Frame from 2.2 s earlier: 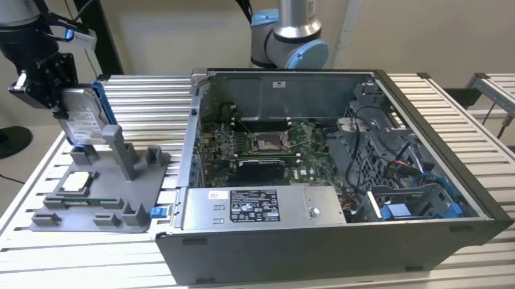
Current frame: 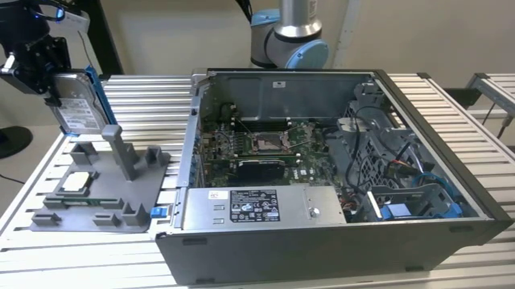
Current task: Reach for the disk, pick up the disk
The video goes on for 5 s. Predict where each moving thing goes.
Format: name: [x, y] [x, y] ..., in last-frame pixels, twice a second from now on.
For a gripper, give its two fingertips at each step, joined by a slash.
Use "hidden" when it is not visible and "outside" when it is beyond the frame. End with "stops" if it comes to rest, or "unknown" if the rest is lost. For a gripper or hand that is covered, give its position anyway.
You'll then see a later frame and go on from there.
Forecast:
hard disk in blue caddy: [80, 104] [78, 100] [76, 96] [74, 92] [72, 88] [69, 83] [67, 77] [63, 69] [59, 61] [54, 50] [50, 42]
black robot gripper: [53, 104]/[56, 99] [51, 101]/[55, 96] [49, 97]/[53, 92] [47, 93]/[50, 88] [44, 89]/[47, 84] [40, 83]/[44, 78] [37, 77]/[40, 72] [32, 69]/[36, 64] [27, 62]/[31, 57] [21, 51]/[25, 46] [16, 42]/[20, 38]

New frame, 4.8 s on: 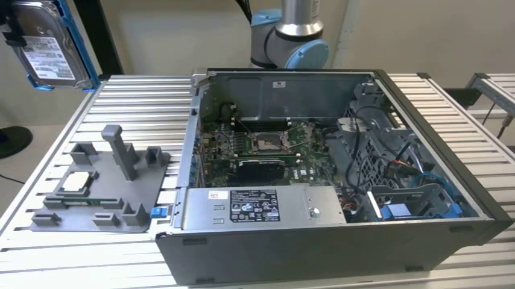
hard disk in blue caddy: [51, 44] [48, 39] [46, 36] [46, 35] [47, 35] [49, 35] [55, 35] [62, 35] [70, 35] [76, 35] [83, 35]
black robot gripper: [17, 44]/[22, 40] [13, 38]/[18, 34] [12, 36]/[17, 32] [11, 35]/[16, 31] [12, 35]/[17, 31] [14, 35]/[18, 31] [21, 35]/[25, 31] [28, 35]/[33, 31] [36, 35]/[41, 31] [44, 35]/[48, 31] [51, 35]/[55, 31]

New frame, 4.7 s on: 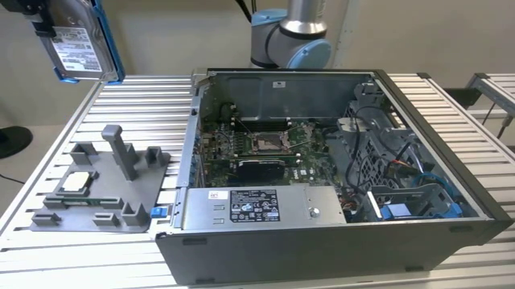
hard disk in blue caddy: [79, 35] [86, 35] [91, 35] [98, 35] [102, 35] [108, 35] [114, 35] [121, 35] [130, 35] [140, 35] [150, 35]
black robot gripper: [47, 35]/[51, 31] [53, 35]/[57, 31] [60, 35]/[64, 31] [67, 35]/[71, 31] [71, 35]/[76, 31] [77, 35]/[81, 31] [84, 35]/[87, 31] [92, 35]/[95, 31] [101, 35]/[104, 31] [112, 35]/[115, 31] [123, 35]/[126, 31]

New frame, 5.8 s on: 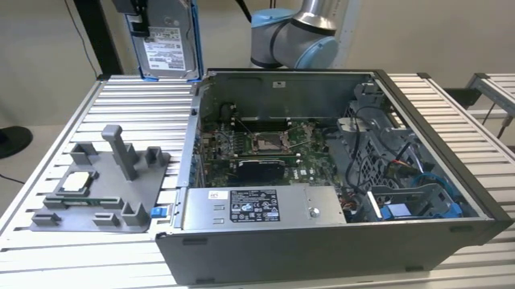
hard disk in blue caddy: [166, 35] [174, 35] [181, 35] [188, 35] [200, 35] [212, 35] [222, 35] [233, 35] [244, 35] [254, 35] [262, 35]
black robot gripper: [141, 35]/[143, 31] [149, 35]/[151, 31] [157, 35]/[159, 31] [165, 35]/[167, 31] [178, 35]/[179, 31] [189, 35]/[191, 31] [200, 35]/[202, 31] [211, 35]/[213, 31] [222, 35]/[223, 31] [233, 35]/[234, 31] [241, 35]/[242, 31]

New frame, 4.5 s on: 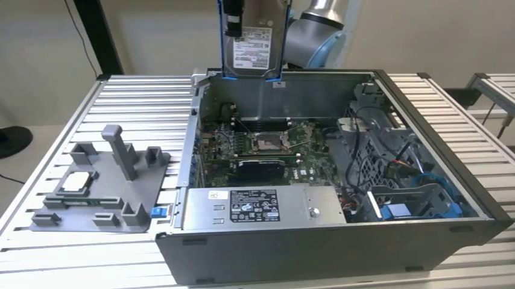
hard disk in blue caddy: [254, 35] [262, 35] [271, 35] [280, 35] [291, 34] [305, 34] [318, 34] [330, 34] [343, 34] [356, 34] [365, 34]
black robot gripper: [233, 35]/[234, 31] [241, 35]/[242, 31] [250, 35]/[250, 31] [259, 35]/[259, 31] [271, 35]/[271, 31] [285, 35]/[284, 31] [298, 35]/[297, 31] [311, 35]/[310, 31] [324, 35]/[323, 31] [337, 35]/[336, 31] [347, 35]/[345, 31]

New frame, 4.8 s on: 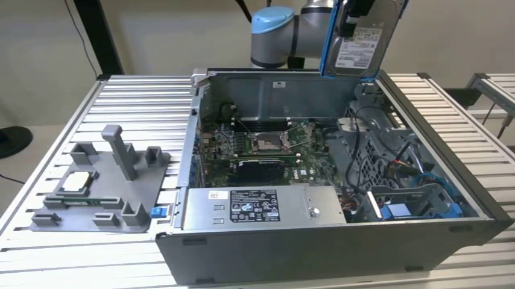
hard disk in blue caddy: [363, 34] [368, 34] [372, 34] [376, 34] [377, 34] [377, 34] [378, 34] [379, 35] [381, 37] [384, 41] [386, 43]
black robot gripper: [345, 35]/[344, 31] [350, 35]/[348, 31] [354, 35]/[352, 31] [359, 35]/[356, 31] [359, 35]/[357, 31] [360, 35]/[357, 31] [360, 35]/[358, 31] [361, 36]/[359, 32] [363, 38]/[361, 34] [366, 42]/[363, 38] [368, 43]/[365, 39]

